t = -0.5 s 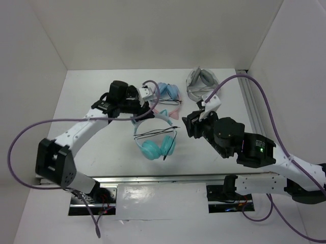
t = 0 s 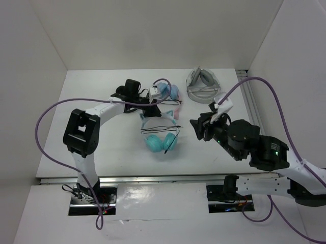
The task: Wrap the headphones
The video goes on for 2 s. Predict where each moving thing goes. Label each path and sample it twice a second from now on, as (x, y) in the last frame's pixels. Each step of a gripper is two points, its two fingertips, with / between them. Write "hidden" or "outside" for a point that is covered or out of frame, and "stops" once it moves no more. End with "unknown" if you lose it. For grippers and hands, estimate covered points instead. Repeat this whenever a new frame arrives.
robot's left gripper: (160, 114)/(161, 115) (164, 120)/(164, 121) (163, 116)/(164, 120) (159, 101)/(164, 110) (95, 103)/(113, 109)
robot's right gripper: (190, 120)/(200, 114) (193, 121)/(202, 115) (190, 122)/(199, 116) (186, 126)/(204, 113) (194, 131)/(212, 122)

